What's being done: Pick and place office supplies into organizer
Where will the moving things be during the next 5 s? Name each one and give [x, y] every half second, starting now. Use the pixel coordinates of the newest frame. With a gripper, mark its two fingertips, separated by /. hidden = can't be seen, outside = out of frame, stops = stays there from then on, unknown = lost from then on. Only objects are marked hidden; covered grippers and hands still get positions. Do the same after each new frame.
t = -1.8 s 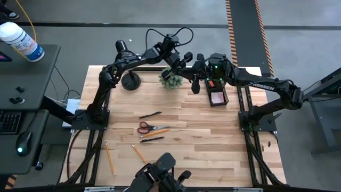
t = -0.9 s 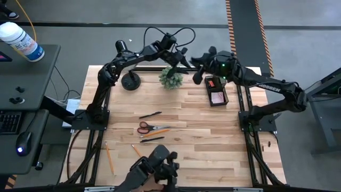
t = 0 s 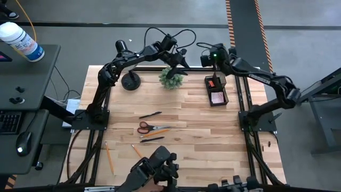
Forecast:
robot's left gripper: [190, 70]/[187, 75] [188, 72]/[185, 77] [188, 72]/[185, 77] [187, 73]/[184, 78] [177, 86]/[174, 89] [167, 99]/[164, 101] [163, 106]/[161, 107] [145, 109]/[145, 109] [137, 130]/[137, 130] [147, 123]/[147, 123] [165, 102]/[165, 102]
robot's right gripper: [213, 52]/[215, 52] [215, 57]/[216, 57] [217, 64]/[219, 63] [216, 64]/[221, 63] [209, 80]/[209, 80] [202, 102]/[202, 102] [197, 113]/[197, 113] [194, 118]/[194, 118] [192, 123]/[192, 123] [192, 122]/[192, 122] [193, 125]/[193, 125]

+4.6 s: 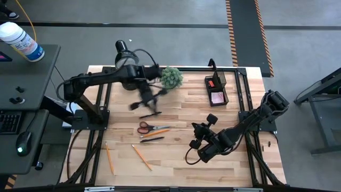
robot's left gripper: [159, 114]/[159, 114] [161, 106]/[161, 106] [142, 108]/[142, 108] [138, 114]/[138, 114] [137, 117]/[137, 117] [137, 115]/[138, 117] [140, 114]/[141, 118] [138, 114]/[140, 118] [139, 114]/[140, 118] [140, 114]/[141, 119] [143, 116]/[144, 120]

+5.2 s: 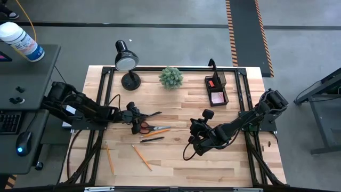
black pen: [150, 115] [152, 116] [153, 116] [155, 117] [151, 120] [151, 119] [154, 117] [157, 114] [158, 110] [159, 108] [159, 107]
robot's left gripper: [144, 117]/[145, 120] [151, 117]/[151, 117] [153, 117]/[153, 117] [152, 119]/[152, 119] [150, 121]/[150, 122] [150, 120]/[150, 120] [157, 118]/[157, 118] [157, 113]/[157, 114] [157, 109]/[158, 110] [157, 106]/[157, 107] [157, 106]/[158, 108]
robot's right gripper: [191, 118]/[191, 118] [191, 118]/[191, 118] [190, 111]/[191, 111] [169, 115]/[171, 112] [161, 122]/[163, 116] [158, 124]/[158, 117] [158, 121]/[158, 114] [157, 117]/[158, 110] [157, 112]/[158, 107] [158, 106]/[159, 103] [159, 104]/[160, 103]

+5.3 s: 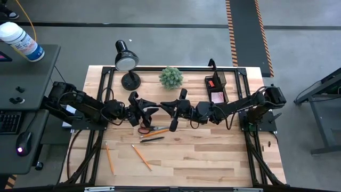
black pen: [159, 106] [174, 89] [194, 78] hidden [215, 76] stops
robot's left gripper: [156, 105]/[159, 109] [156, 98]/[160, 104] [157, 99]/[160, 105] [157, 99]/[160, 105] [157, 99]/[160, 105] [158, 99]/[161, 105] [157, 98]/[160, 105] [159, 100]/[160, 106] [154, 116]/[153, 122] [142, 128]/[140, 132] [136, 125]/[134, 129]
robot's right gripper: [159, 104]/[160, 103] [172, 88]/[173, 87] [205, 66]/[206, 65] [217, 63]/[218, 63] [218, 68]/[219, 67] [217, 69]/[221, 68] [199, 74]/[202, 72] [187, 112]/[188, 108] [184, 128]/[184, 124] [181, 134]/[181, 131] [168, 143]/[167, 139]

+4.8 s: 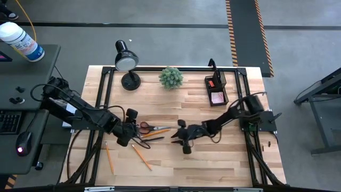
black pen: [152, 139] [152, 139] [152, 139] [152, 139] [152, 139] [155, 137] [163, 130] [170, 124] [170, 120] [165, 121] [157, 129]
robot's left gripper: [138, 125]/[137, 130] [132, 125]/[131, 129] [132, 128]/[130, 132] [133, 128]/[131, 133] [133, 128]/[131, 133] [134, 128]/[132, 132] [135, 128]/[133, 132] [148, 126]/[147, 130] [158, 122]/[158, 126] [157, 121]/[158, 125] [142, 136]/[145, 141]
robot's right gripper: [171, 142]/[170, 139] [166, 139]/[166, 135] [166, 139]/[166, 135] [164, 140]/[163, 137] [158, 141]/[158, 140] [159, 143]/[159, 142] [165, 136]/[165, 135] [179, 126]/[179, 125] [178, 124]/[178, 123] [173, 122]/[174, 121] [171, 136]/[171, 134]

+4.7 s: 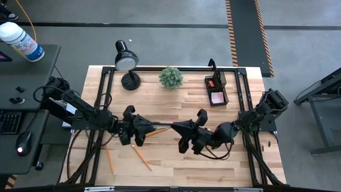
black pen: [162, 124] [154, 133] [150, 142] [148, 135] [146, 131] [144, 126] [143, 125] [144, 124] [146, 125] [150, 123] [153, 112]
robot's left gripper: [154, 125]/[155, 130] [143, 137]/[144, 142] [145, 130]/[146, 136] [146, 130]/[147, 136] [150, 123]/[149, 130] [151, 121]/[151, 128] [153, 121]/[152, 128] [153, 125]/[152, 127] [155, 126]/[155, 128] [156, 126]/[156, 127] [164, 106]/[164, 106]
robot's right gripper: [172, 126]/[172, 125] [167, 132]/[167, 131] [160, 138]/[159, 136] [158, 131]/[158, 129] [156, 127]/[156, 126] [152, 122]/[152, 121] [152, 122]/[152, 121] [152, 123]/[152, 121] [153, 120]/[154, 110] [181, 117]/[183, 112] [194, 115]/[194, 115]

